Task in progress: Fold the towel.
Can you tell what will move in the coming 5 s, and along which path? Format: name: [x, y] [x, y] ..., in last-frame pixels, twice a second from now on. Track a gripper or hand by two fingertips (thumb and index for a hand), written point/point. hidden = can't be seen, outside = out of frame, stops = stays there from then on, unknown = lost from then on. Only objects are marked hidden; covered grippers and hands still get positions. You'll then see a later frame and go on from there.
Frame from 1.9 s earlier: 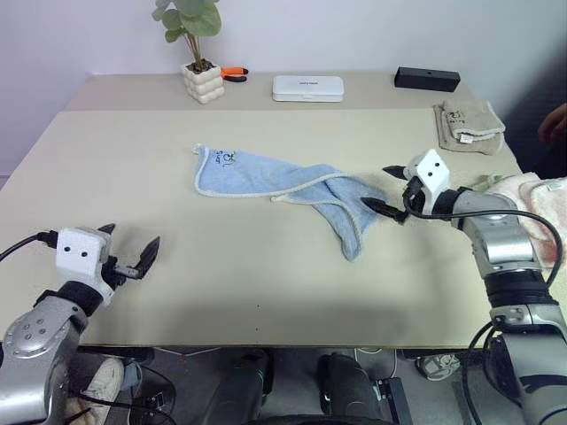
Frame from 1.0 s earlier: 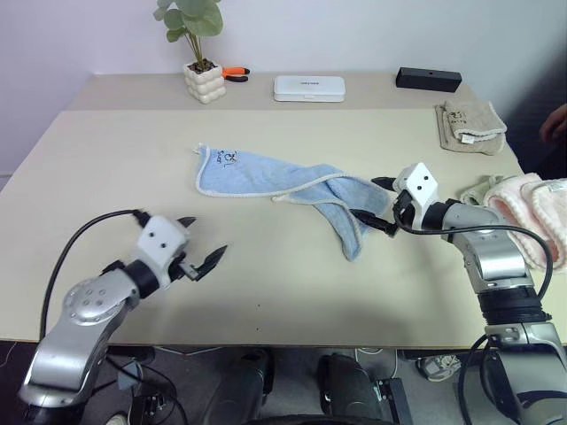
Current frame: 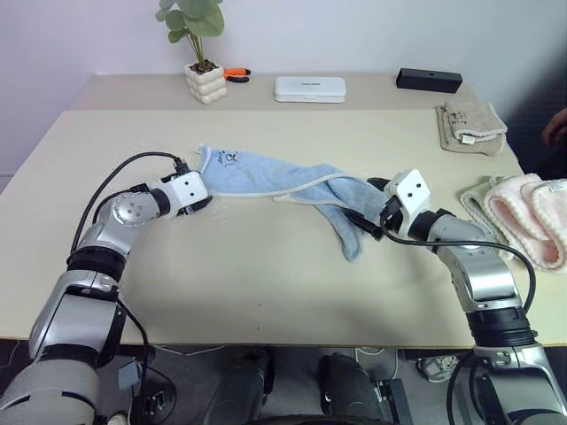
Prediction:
light blue towel: [292, 185] [284, 193] [277, 200] [267, 206] [267, 206] [260, 133] [249, 172] [251, 210] [253, 221] stops
left gripper: [213, 197]/[198, 177] [205, 217]/[196, 205] [197, 237]/[193, 233] [180, 248]/[176, 245] [183, 247]/[179, 244] [125, 102]/[121, 97] [110, 182]/[106, 179] [115, 218]/[111, 214] [137, 211]/[127, 205] [164, 202]/[145, 190] [224, 224]/[208, 209]
right gripper: [342, 210]/[367, 180] [348, 203]/[373, 172] [354, 196]/[378, 165] [354, 190]/[374, 170] [355, 186]/[361, 180] [386, 79]/[390, 75] [373, 152]/[377, 147] [369, 186]/[373, 181] [359, 192]/[365, 184] [355, 197]/[365, 181] [374, 217]/[402, 208]
human hand: [556, 140]/[545, 143] [551, 137]/[541, 141] [546, 134]/[537, 139] [541, 132]/[531, 137] [540, 131]/[531, 136] [542, 121]/[533, 125] [531, 122]/[522, 126] [541, 139]/[531, 144] [555, 150]/[545, 155] outside outside

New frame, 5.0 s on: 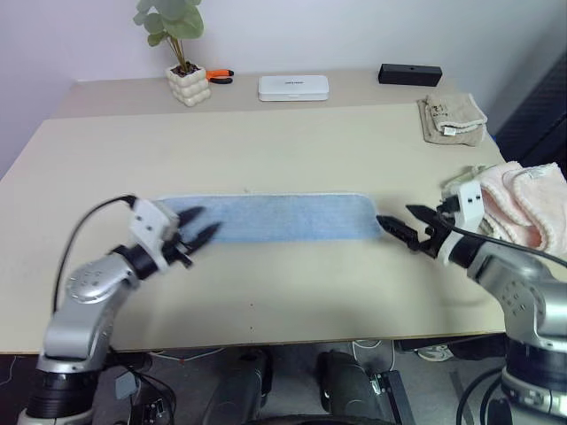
light blue towel: [256, 219] [256, 219] [253, 217] [271, 217] [289, 218] [292, 218] [292, 218] [293, 218] [294, 219] [275, 219] [257, 221]
left gripper: [221, 223]/[205, 208] [264, 243]/[250, 227] [257, 243]/[241, 227] [254, 240]/[238, 224] [250, 236]/[235, 221] [244, 231]/[226, 218] [234, 228]/[217, 217] [228, 232]/[216, 225] [221, 237]/[216, 233] [214, 231]/[209, 228] [245, 227]/[237, 224]
right gripper: [376, 216]/[406, 206] [349, 232]/[356, 232] [361, 218]/[363, 213] [342, 219]/[346, 215] [324, 219]/[329, 216] [324, 208]/[329, 204] [318, 215]/[323, 208] [298, 227]/[305, 206] [279, 239]/[288, 204] [278, 245]/[290, 204] [298, 241]/[312, 206]
human hand: outside outside [543, 120]/[534, 126] [530, 122]/[521, 127] [517, 124]/[508, 129] [515, 122]/[505, 126] [514, 118]/[505, 123] [522, 113]/[514, 117] [531, 108]/[523, 112] stops

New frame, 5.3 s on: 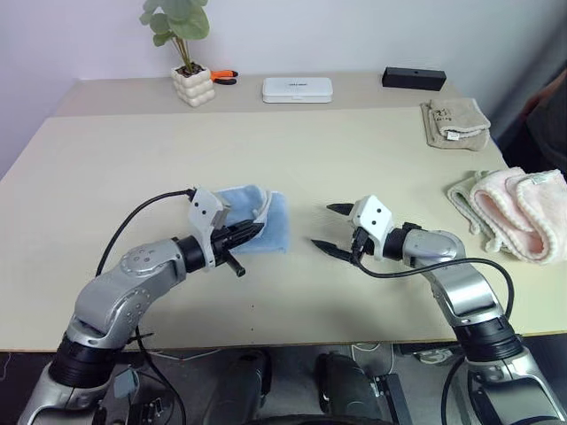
light blue towel: [246, 221] [243, 223] [241, 224] [240, 225] [237, 226] [236, 226] [236, 226] [249, 213] [347, 139] [372, 161] [398, 183]
left gripper: [264, 225]/[254, 221] [229, 213]/[214, 206] [188, 209]/[162, 200] [193, 220]/[169, 214] [210, 214]/[200, 211] [190, 206]/[171, 203] [195, 216]/[159, 210] [195, 217]/[158, 207] [203, 212]/[167, 203] [205, 204]/[168, 195] [207, 196]/[170, 188]
right gripper: [310, 239]/[326, 206] [309, 239]/[324, 205] [306, 233]/[321, 200] [287, 227]/[298, 208] [267, 227]/[274, 213] [271, 228]/[286, 202] [257, 234]/[279, 215] [269, 215]/[282, 215] [355, 143]/[360, 153] [375, 145]/[389, 151] [394, 147]/[418, 149]
human hand: [531, 112]/[523, 116] outside outside outside outside outside [558, 173]/[551, 175] [559, 172]/[551, 173] outside outside [563, 169]/[557, 167]

